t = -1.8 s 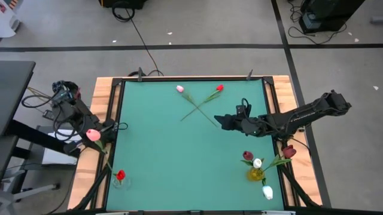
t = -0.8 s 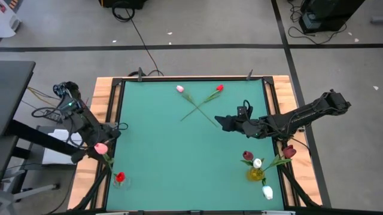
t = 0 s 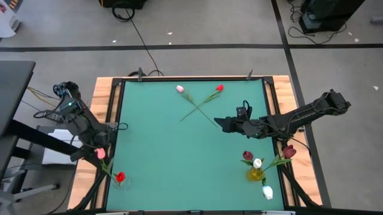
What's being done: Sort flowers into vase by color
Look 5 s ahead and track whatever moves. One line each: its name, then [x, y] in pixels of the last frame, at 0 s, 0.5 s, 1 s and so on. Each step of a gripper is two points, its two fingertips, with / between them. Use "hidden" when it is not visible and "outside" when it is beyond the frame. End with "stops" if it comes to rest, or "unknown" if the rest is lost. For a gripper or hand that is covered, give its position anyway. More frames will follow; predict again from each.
pink tulip: [108, 167] [107, 167] [108, 170] [110, 173] [111, 177] [109, 178] [115, 180] stops
robot's left gripper: [108, 165]/[101, 170] [104, 169]/[96, 172] [114, 166]/[108, 171] [108, 180]/[99, 185] [112, 177]/[105, 183] [105, 175]/[98, 179] [110, 170]/[99, 177] [128, 125]/[126, 133] [140, 126]/[141, 131] [153, 117]/[157, 122] [154, 112]/[159, 115]
robot's right gripper: [214, 119]/[217, 119] [214, 119]/[217, 119] [214, 120]/[217, 120] [214, 120]/[217, 120] [213, 121]/[216, 120] [212, 121]/[215, 120] [212, 122]/[214, 120] [213, 120]/[215, 120] [205, 112]/[210, 113] [201, 100]/[207, 102] [202, 101]/[207, 105]

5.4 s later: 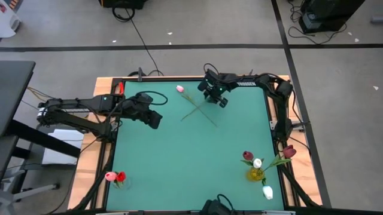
red tulip: [203, 103] [203, 103] [186, 90] [178, 92] [177, 93] [178, 93] [178, 94] [175, 96] [172, 99] [123, 118] [98, 133]
robot's left gripper: [156, 113]/[162, 117] [156, 113]/[162, 116] [162, 109]/[167, 113] [177, 105]/[181, 110] [181, 106]/[185, 110] [177, 100]/[180, 104] [175, 97]/[179, 101] [178, 96]/[181, 99] [172, 104]/[172, 104] [127, 120]/[127, 120] [104, 141]/[104, 141]
robot's right gripper: [205, 99]/[208, 102] [203, 100]/[204, 100] [186, 88]/[187, 88] [175, 93]/[175, 93] [176, 95]/[176, 94] [176, 95]/[176, 94] [178, 94]/[178, 94] [178, 96]/[178, 95] [177, 97]/[177, 93] [176, 98]/[179, 97] [179, 108]/[183, 107]

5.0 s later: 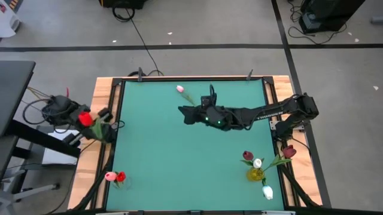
red tulip: [98, 133] [102, 150] [99, 155] [100, 158] [106, 162] [104, 155] [107, 159] [111, 165] [111, 167] [111, 169] [111, 170]
robot's left gripper: [104, 141]/[104, 141] [105, 160]/[105, 160] [103, 166]/[103, 166] [101, 166]/[101, 166] [107, 169]/[105, 169] [110, 169]/[98, 171] [110, 169]/[99, 172] [112, 164]/[102, 170] [113, 138]/[107, 145] [113, 120]/[111, 126] [119, 108]/[120, 113]
robot's right gripper: [179, 108]/[183, 107] [180, 114]/[185, 115] [181, 116]/[186, 116] [180, 115]/[185, 116] [179, 120]/[183, 119] [179, 122]/[183, 121] [178, 121]/[183, 121] [178, 118]/[182, 116] [176, 123]/[181, 121] [181, 116]/[187, 113] [191, 103]/[196, 101]

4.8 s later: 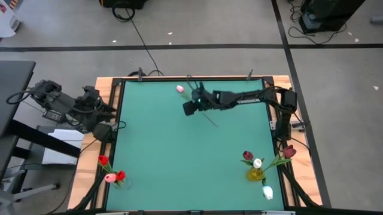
pink tulip: [196, 105] [196, 105] [195, 105] [195, 105] [178, 91] [166, 84] [162, 87] [153, 94] [132, 109] [112, 124] [97, 136]
robot's left gripper: [117, 111]/[118, 117] [128, 113]/[129, 118] [138, 112]/[140, 117] [142, 105]/[145, 109] [142, 104]/[145, 108] [148, 85]/[152, 89] [160, 88]/[164, 93] [161, 85]/[162, 87] [148, 106]/[148, 107] [118, 127]/[117, 128] [91, 146]/[91, 146]
robot's right gripper: [186, 107]/[192, 105] [195, 101]/[200, 98] [193, 108]/[198, 105] [194, 106]/[194, 106] [180, 97]/[180, 97] [167, 90]/[167, 89] [165, 91]/[165, 91] [164, 94]/[164, 94] [164, 94]/[167, 88] [169, 95]/[174, 91] [175, 96]/[182, 94]

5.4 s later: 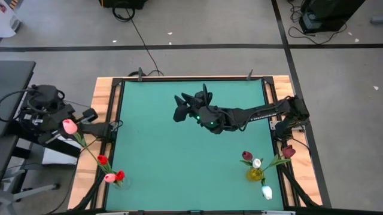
pink tulip: [86, 146] [94, 152] [98, 153] [100, 155] [99, 160] [98, 164] [99, 167] [106, 172] stops
robot's left gripper: [85, 146]/[85, 146] [91, 151]/[91, 151] [100, 153]/[100, 153] [99, 153]/[99, 153] [102, 156]/[102, 156] [95, 163]/[92, 164] [102, 168]/[91, 171] [102, 174]/[91, 176] [106, 175]/[94, 179] [114, 146]/[104, 154] [114, 106]/[113, 110]
robot's right gripper: [176, 96]/[182, 94] [175, 94]/[182, 92] [174, 95]/[181, 92] [173, 96]/[180, 94] [171, 100]/[177, 97] [168, 102]/[173, 99] [168, 104]/[173, 100] [168, 108]/[173, 104] [166, 113]/[170, 108] [165, 108]/[167, 103] [194, 97]/[194, 97]

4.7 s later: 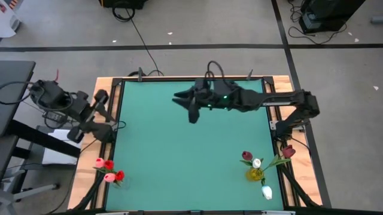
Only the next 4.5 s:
robot's left gripper: [118, 123]/[112, 133] [110, 104]/[110, 105] [132, 115]/[132, 115] [143, 116]/[143, 116] [144, 117]/[144, 117] [144, 119]/[144, 119] [148, 126]/[148, 126] [150, 128]/[150, 128] stops
robot's right gripper: [172, 101]/[174, 96] [211, 93]/[211, 93] [244, 92]/[244, 92] [244, 103]/[244, 103] [241, 112]/[241, 112] [245, 114]/[245, 114] [243, 117]/[243, 117] [240, 121]/[240, 121] stops

